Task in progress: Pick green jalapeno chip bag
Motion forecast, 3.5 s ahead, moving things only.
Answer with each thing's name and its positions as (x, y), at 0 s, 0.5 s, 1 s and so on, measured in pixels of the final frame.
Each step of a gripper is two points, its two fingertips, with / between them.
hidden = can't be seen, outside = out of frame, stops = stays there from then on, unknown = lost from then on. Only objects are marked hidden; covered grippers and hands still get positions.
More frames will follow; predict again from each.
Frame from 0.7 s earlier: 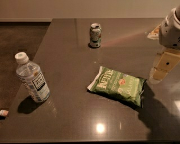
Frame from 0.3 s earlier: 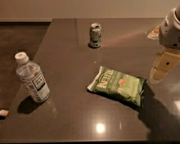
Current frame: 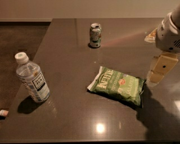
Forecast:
green jalapeno chip bag: (118, 86) (118, 86) (118, 86) (117, 85) (114, 82) (120, 70) (126, 59) (130, 51)
robot gripper: (150, 85)/(145, 40) (144, 93)/(139, 49) (138, 99)/(132, 58) (132, 102)/(126, 65) (127, 97)/(123, 74) (132, 80)/(128, 61) (136, 64)/(134, 49) (139, 52)/(137, 40)

